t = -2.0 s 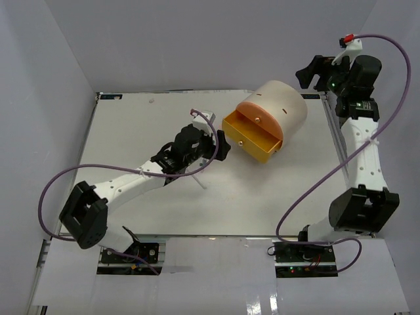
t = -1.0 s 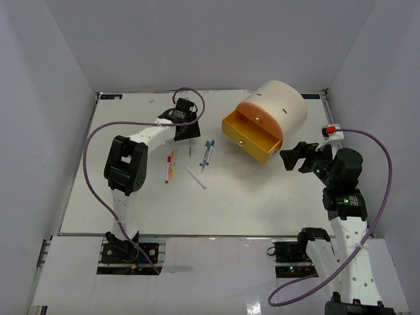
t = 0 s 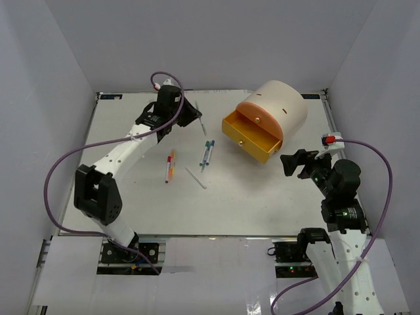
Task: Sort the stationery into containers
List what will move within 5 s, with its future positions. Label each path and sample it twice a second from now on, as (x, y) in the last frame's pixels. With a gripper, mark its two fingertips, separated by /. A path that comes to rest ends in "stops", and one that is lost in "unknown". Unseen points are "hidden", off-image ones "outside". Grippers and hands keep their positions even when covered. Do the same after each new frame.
thin green pen: (201, 118) (237, 123) (248, 120) (251, 128) (252, 132) stops
robot's left gripper: (200, 116)/(201, 115) (234, 118)/(235, 118) (244, 116)/(246, 114) (237, 122)/(245, 116) (171, 135)/(183, 131) (170, 164)/(179, 162) (174, 163)/(181, 163) (175, 162)/(182, 162) (173, 160)/(181, 159) (170, 155)/(178, 154) (171, 161)/(178, 161)
robot's right gripper: (281, 155)/(302, 153) (286, 155)/(308, 153) (288, 155)/(311, 153) (288, 156)/(311, 154) (286, 158)/(309, 155) (285, 162)/(308, 159) stops

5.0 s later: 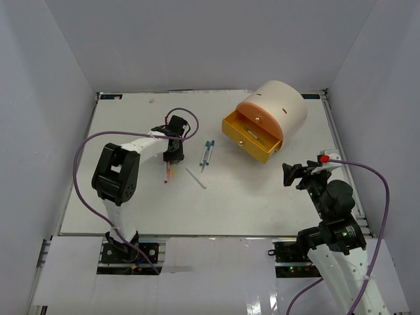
thin yellow pen: (174, 164) (177, 164) (188, 156) (218, 135) (243, 118) (249, 126) (252, 129) (253, 132) stops
robot's left gripper: (171, 161)/(178, 160) (176, 162)/(179, 162) (188, 150)/(189, 150) (238, 119)/(239, 118) (243, 117)/(243, 116) (247, 121)/(250, 119) (242, 124)/(250, 119) (181, 136)/(200, 132) (164, 168)/(177, 166) (167, 168)/(178, 167) (170, 167)/(180, 166)

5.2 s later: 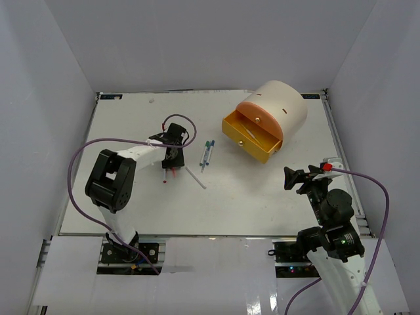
thin orange pen: (173, 164) (180, 157) (201, 129) (241, 119) (249, 122) hidden hidden (253, 133) hidden hidden hidden
robot's left gripper: (171, 167)/(180, 166) (179, 162)/(180, 162) (204, 130)/(205, 130) (243, 122)/(244, 122) (251, 126)/(252, 124) (246, 128)/(254, 123) (213, 129)/(223, 127) (202, 155)/(205, 155) stops

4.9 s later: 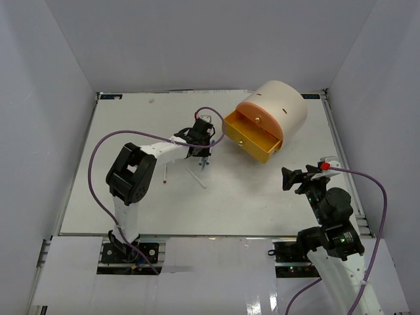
thin blue pen: (206, 158) (206, 158) (206, 158) (206, 158) (206, 158) (205, 158) (204, 154) (219, 131) (241, 123) (251, 123) hidden
robot's left gripper: (204, 153)/(206, 153) (199, 151)/(201, 151) (200, 149)/(202, 149) (204, 151)/(206, 151) (205, 155)/(207, 155) (204, 154)/(208, 154) (202, 156)/(203, 156) (218, 125)/(219, 124) (242, 120)/(242, 119) (250, 123)/(252, 121) (243, 124)/(255, 116)

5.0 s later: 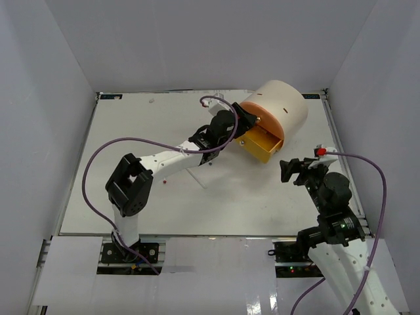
yellow drawer: (253, 136) (253, 136) (253, 136) (258, 133) (261, 131) stops
orange drawer: (262, 118) (262, 118) (262, 118) (262, 118) (262, 118) (262, 118) (262, 118) (262, 118) (261, 119) (256, 124) (253, 127)
robot's left gripper: (243, 124)/(255, 116) (221, 117)/(238, 119) (223, 143)/(237, 149) (235, 133)/(249, 140) (244, 125)/(257, 132) (246, 118)/(259, 126) (251, 107)/(263, 116) (252, 111)/(262, 118) (256, 115)/(260, 118) (246, 124)/(250, 127) (237, 131)/(246, 137)
robot's right gripper: (281, 160)/(304, 158) (279, 93)/(304, 91) (289, 79)/(307, 80) (280, 88)/(295, 89) stops

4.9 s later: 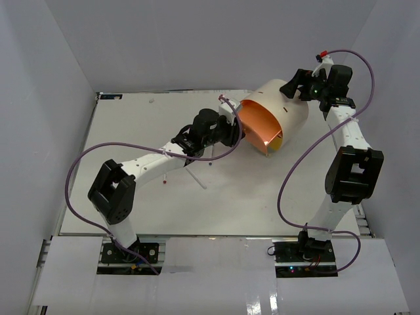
white pen: (196, 178) (196, 178) (196, 178) (196, 178) (196, 178) hidden hidden hidden hidden hidden (253, 125)
robot's left gripper: (239, 130)/(245, 134) (229, 127)/(246, 137) (172, 128)/(193, 129) (136, 165)/(156, 161) (127, 161)/(149, 155) stops
robot's right gripper: (282, 88)/(297, 89) (288, 82)/(306, 82) (239, 111)/(259, 99) (200, 181)/(215, 164) (194, 186)/(205, 174) (196, 180)/(197, 179) (211, 126)/(213, 124) (254, 121)/(256, 119) (244, 119)/(259, 109) (192, 140)/(209, 131) (187, 145)/(203, 142)

